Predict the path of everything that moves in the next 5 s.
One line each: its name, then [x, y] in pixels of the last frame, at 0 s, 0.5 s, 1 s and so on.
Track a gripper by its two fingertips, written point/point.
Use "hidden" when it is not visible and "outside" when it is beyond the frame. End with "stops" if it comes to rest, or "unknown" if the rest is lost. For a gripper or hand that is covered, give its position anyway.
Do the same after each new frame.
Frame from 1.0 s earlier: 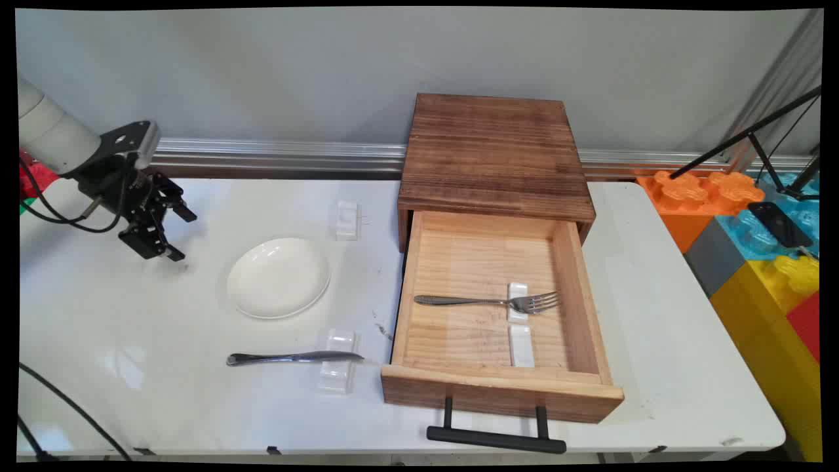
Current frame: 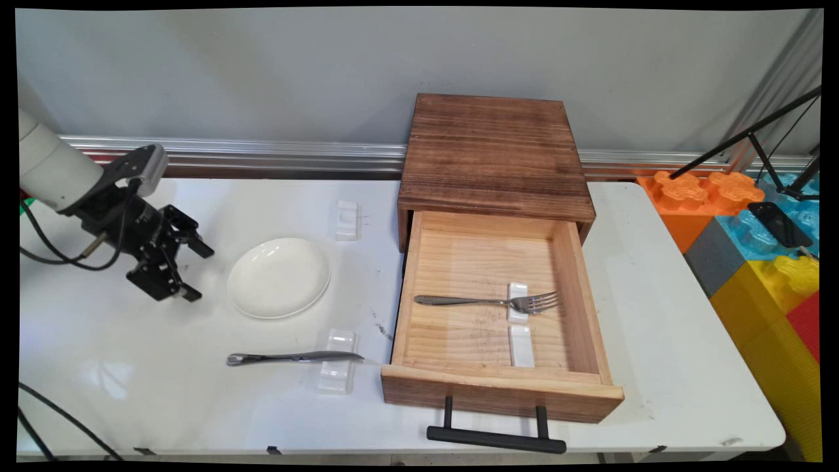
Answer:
silver table knife: [295, 358] [295, 358] [295, 358] [295, 358] [295, 358] [295, 358] [295, 357] [296, 351] [289, 346] [283, 327] [278, 299]
black robot gripper: [198, 298]/[211, 253] [222, 327]/[236, 278] [245, 351]/[260, 300] [267, 366]/[281, 315] [277, 374]/[290, 322] [287, 382]/[299, 329] [294, 380]/[303, 334] [302, 358]/[306, 349] [295, 354]/[301, 345] [288, 334]/[294, 324] [284, 307]/[289, 295]

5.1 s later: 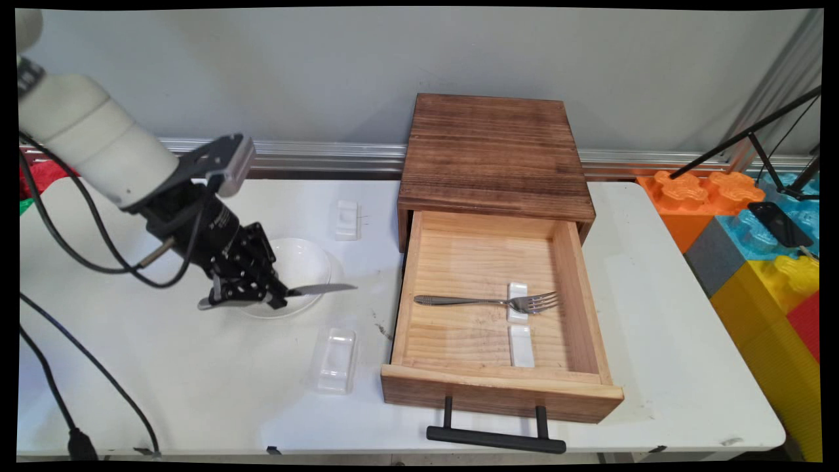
silver table knife: [278, 295] [314, 275] [374, 269] [435, 269] [477, 277] [496, 298] [507, 318] [505, 327] [504, 333] [501, 340] [498, 345]
black robot gripper: [283, 303]/[288, 291] [319, 286]/[324, 272] [376, 281]/[381, 267] [437, 281]/[440, 267] [481, 288]/[481, 275] [497, 309]/[497, 296] [508, 328]/[508, 315] [507, 336]/[507, 324] [505, 342]/[504, 331] [503, 349]/[503, 337] [501, 352]/[501, 339]

